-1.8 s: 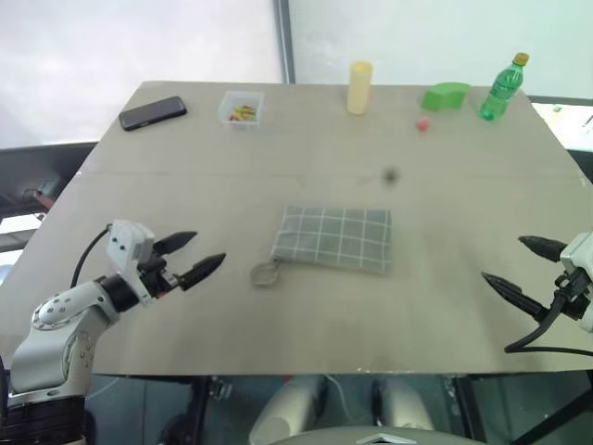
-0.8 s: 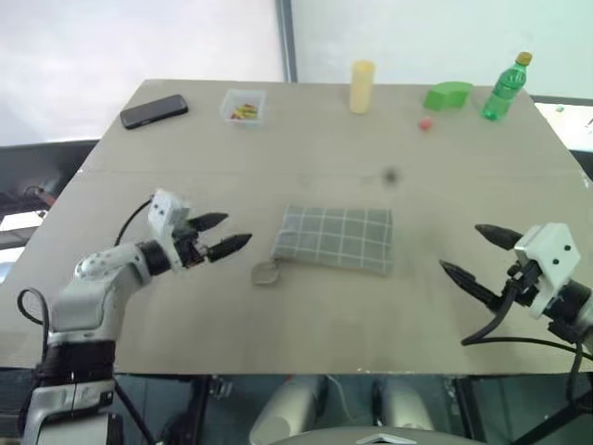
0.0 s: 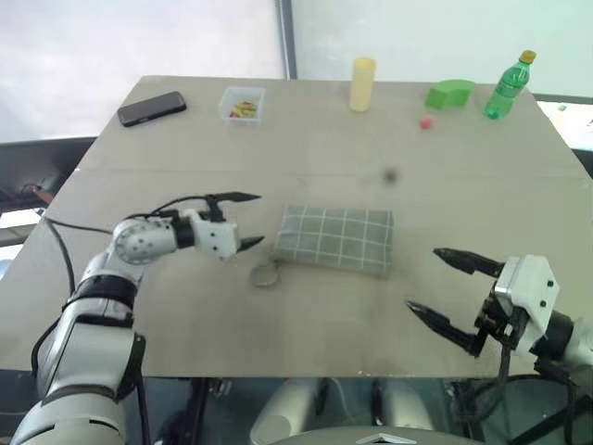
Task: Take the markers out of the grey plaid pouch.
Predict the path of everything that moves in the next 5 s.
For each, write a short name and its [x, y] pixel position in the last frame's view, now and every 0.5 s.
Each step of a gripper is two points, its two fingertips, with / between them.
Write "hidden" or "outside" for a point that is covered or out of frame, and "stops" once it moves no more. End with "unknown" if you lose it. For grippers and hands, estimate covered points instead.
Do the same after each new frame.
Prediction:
grey plaid pouch: [334, 239] [334, 239] [334, 239] [335, 237] [347, 235] [354, 235] [357, 230] [404, 107] [404, 141] [400, 170] [389, 213]
left gripper: [261, 197]/[265, 237] [273, 215]/[267, 243] [289, 224]/[283, 246] [297, 218]/[293, 238] [311, 219]/[308, 244] [317, 230]/[314, 248] [320, 222]/[315, 227] [352, 122]/[356, 127] [343, 154]/[347, 159] [340, 176]/[344, 181] [335, 207]/[340, 209]
right gripper: [433, 250]/[405, 301] [429, 256]/[398, 308] [426, 252]/[394, 304] [424, 246]/[390, 298] [423, 243]/[388, 294] [422, 241]/[387, 292] [422, 240]/[386, 290] [439, 190]/[397, 228] [417, 168]/[374, 190] [363, 179]/[350, 186] [478, 201]/[475, 204]

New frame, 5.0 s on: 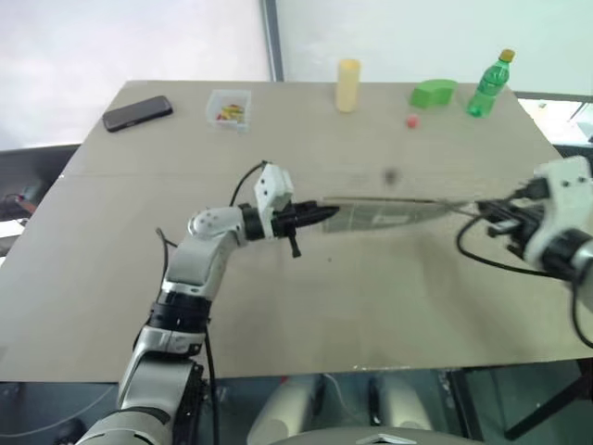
grey plaid pouch: [389, 213] [390, 226] [392, 234] [393, 240] [389, 244] [386, 243] [388, 240] [392, 236] [390, 222] [370, 217] [344, 222]
green highlighter marker: hidden hidden hidden hidden hidden hidden hidden [421, 204] [453, 148] [459, 152] [440, 207]
left gripper: [335, 207]/[340, 209] [338, 223]/[343, 225] [341, 234]/[347, 235] [344, 241]/[350, 243] [347, 247]/[353, 250] [349, 250]/[354, 254] [351, 242]/[357, 246] [348, 231]/[354, 233] [336, 218]/[342, 219] [321, 217]/[326, 219] [309, 222]/[313, 226]
right gripper: [478, 201]/[475, 204] [493, 234]/[479, 243] [466, 243]/[452, 252] [411, 234]/[404, 240] [389, 238]/[381, 246] [382, 237]/[372, 251] [380, 235]/[371, 247] [405, 208]/[388, 218] [447, 133]/[432, 137] [475, 144]/[465, 146] [508, 188]/[473, 206]

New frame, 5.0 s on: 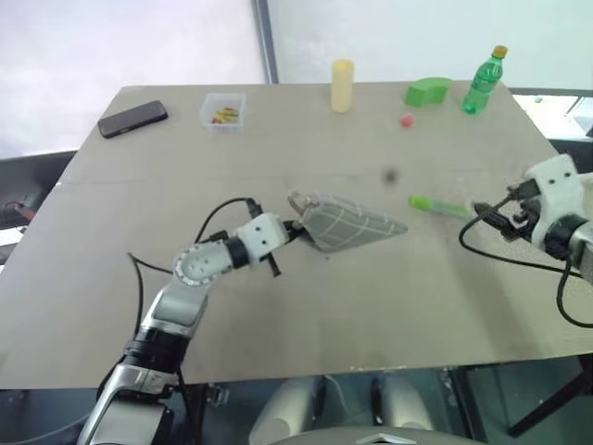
grey plaid pouch: [344, 222] [375, 182] [372, 222] [369, 226] [366, 230] [363, 236] [359, 228] [360, 229] [375, 233] [387, 253] [379, 273]
left gripper: [309, 222]/[313, 226] [322, 171]/[325, 176] [327, 205]/[331, 210] [325, 211]/[330, 216] [324, 217]/[329, 221] [322, 225]/[327, 229] [324, 233]/[330, 236] [325, 233]/[330, 237] [334, 228]/[339, 233] [344, 242]/[349, 246] [337, 262]/[342, 266]
right gripper: [508, 188]/[473, 206] [449, 134]/[410, 176] [406, 207]/[380, 224] [388, 213]/[369, 226] [371, 219]/[357, 228] [354, 225]/[347, 231] [351, 225]/[341, 236] [350, 225]/[341, 235] [364, 221]/[358, 230] [372, 234]/[370, 249] [359, 259]/[358, 271]

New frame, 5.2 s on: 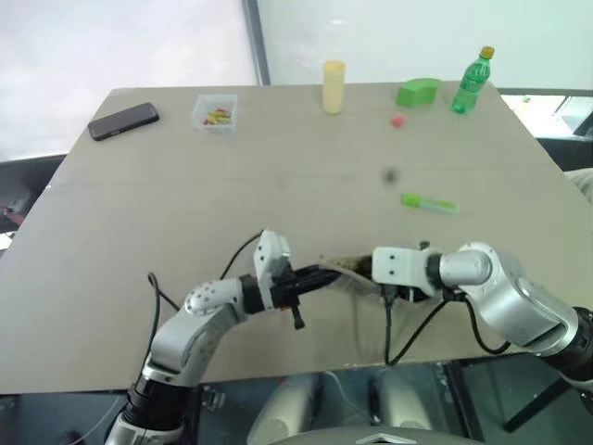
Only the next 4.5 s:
grey plaid pouch: [378, 277] [384, 266] [391, 250] [396, 224] [392, 220] [388, 216] [378, 214] [363, 216] [348, 217] [288, 206]
black marker with red cap: hidden hidden hidden hidden hidden hidden [425, 223] [455, 221] [485, 219] [485, 220]
left gripper: [336, 269]/[342, 273] [341, 255]/[344, 260] [347, 236]/[347, 242] [350, 218]/[348, 224] [346, 211]/[344, 217] [341, 204]/[340, 210] [331, 198]/[331, 204] [315, 204]/[315, 212] [300, 210]/[298, 221] [247, 224]/[244, 237]
right gripper: [359, 266]/[358, 276] [366, 256]/[365, 265] [375, 241]/[374, 251] [379, 221]/[378, 230] [398, 222]/[397, 232] [417, 223]/[416, 235] [425, 217]/[425, 230] [456, 218]/[455, 229] [487, 220]/[485, 229] [484, 199]/[457, 217]

